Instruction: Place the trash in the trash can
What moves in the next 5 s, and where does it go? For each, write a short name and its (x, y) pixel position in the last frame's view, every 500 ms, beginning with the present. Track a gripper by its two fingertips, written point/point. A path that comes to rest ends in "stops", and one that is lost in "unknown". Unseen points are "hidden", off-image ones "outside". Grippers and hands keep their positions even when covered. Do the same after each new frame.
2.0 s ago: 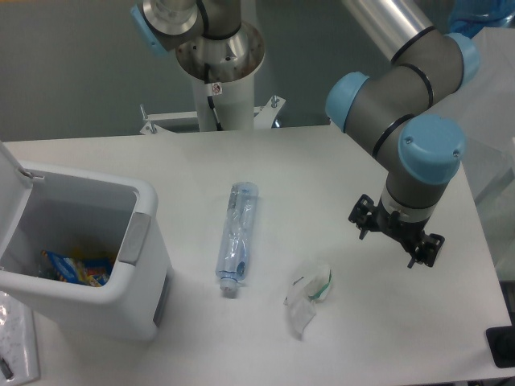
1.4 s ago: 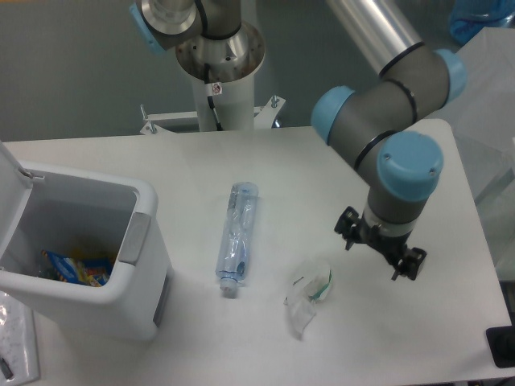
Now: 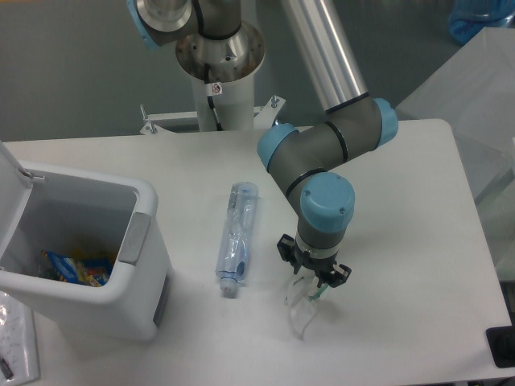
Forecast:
crumpled white and green wrapper: (307, 299) (319, 303) (326, 307) (291, 298) (212, 262) (110, 231) (68, 247) hidden hidden hidden hidden
gripper: (313, 278)/(305, 274) (314, 277)/(314, 277) (322, 275)/(322, 275) (278, 282)/(278, 282) (203, 231)/(203, 231) (100, 204)/(100, 204) (96, 216)/(49, 177) (118, 226)/(68, 189) (272, 272)/(214, 247) (303, 300)/(252, 285) (278, 309)/(233, 295)

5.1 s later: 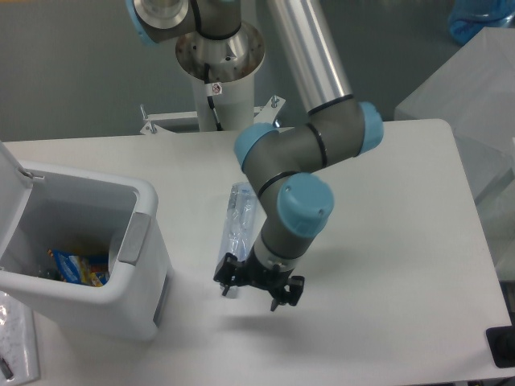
clear plastic bottle: (237, 236) (237, 236) (237, 236) (237, 236) (238, 237) (241, 242) (252, 262) (275, 286) (272, 290) (186, 253) (83, 222)
gripper: (273, 308)/(229, 294) (260, 298)/(219, 284) (251, 299)/(212, 285) (245, 295)/(216, 284) (239, 292)/(220, 285) (237, 292)/(225, 287) (245, 312)/(235, 309) (275, 347)/(264, 344) (303, 339)/(291, 332) (198, 276)/(185, 266) (32, 225)/(20, 212)

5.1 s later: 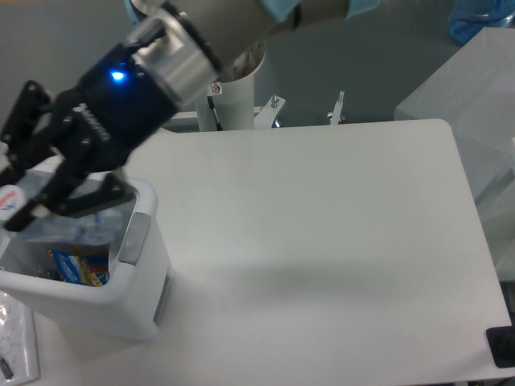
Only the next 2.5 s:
clear plastic bottle: (59, 215) (40, 217) (51, 227) (63, 237) stops
gripper: (7, 220)/outside outside (24, 257)/outside (204, 281)/(151, 231) (372, 292)/(314, 271) (408, 275)/(351, 262)

